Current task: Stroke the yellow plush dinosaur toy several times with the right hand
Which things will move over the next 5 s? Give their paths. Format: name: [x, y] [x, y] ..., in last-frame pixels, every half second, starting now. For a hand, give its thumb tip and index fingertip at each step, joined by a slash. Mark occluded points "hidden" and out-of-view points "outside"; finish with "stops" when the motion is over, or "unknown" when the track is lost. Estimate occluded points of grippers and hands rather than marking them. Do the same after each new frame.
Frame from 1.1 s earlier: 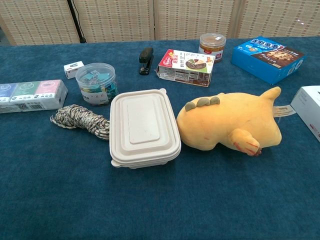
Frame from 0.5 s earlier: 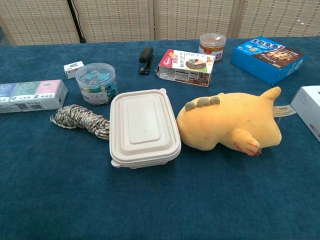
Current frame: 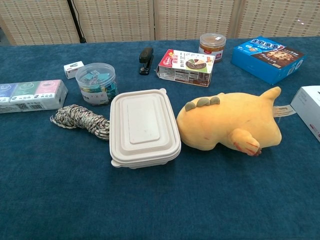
right robot hand: outside outside outside [241, 101]/[229, 62] [220, 121]/[207, 73] [195, 140]/[181, 87] [195, 145]/[181, 90] [217, 138]/[204, 83] [242, 139]/[232, 90] [236, 121]/[225, 72] [200, 133]/[189, 81]

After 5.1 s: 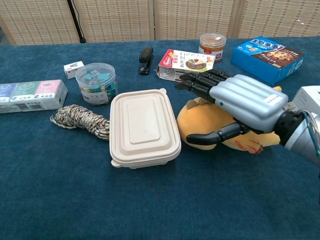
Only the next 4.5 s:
yellow plush dinosaur: [230, 121] [233, 120] [235, 119] [246, 111] [240, 118] [232, 123] [233, 123] [236, 121] [235, 121] [233, 122]
right robot hand: [188, 139]/[177, 86] [201, 139]/[192, 86] [227, 136]/[217, 88] [250, 134]/[250, 86] [239, 132]/[234, 83] [208, 133]/[198, 81] [193, 146]/[184, 91] [223, 140]/[216, 89] [245, 133]/[240, 87] [257, 109]/[252, 61]

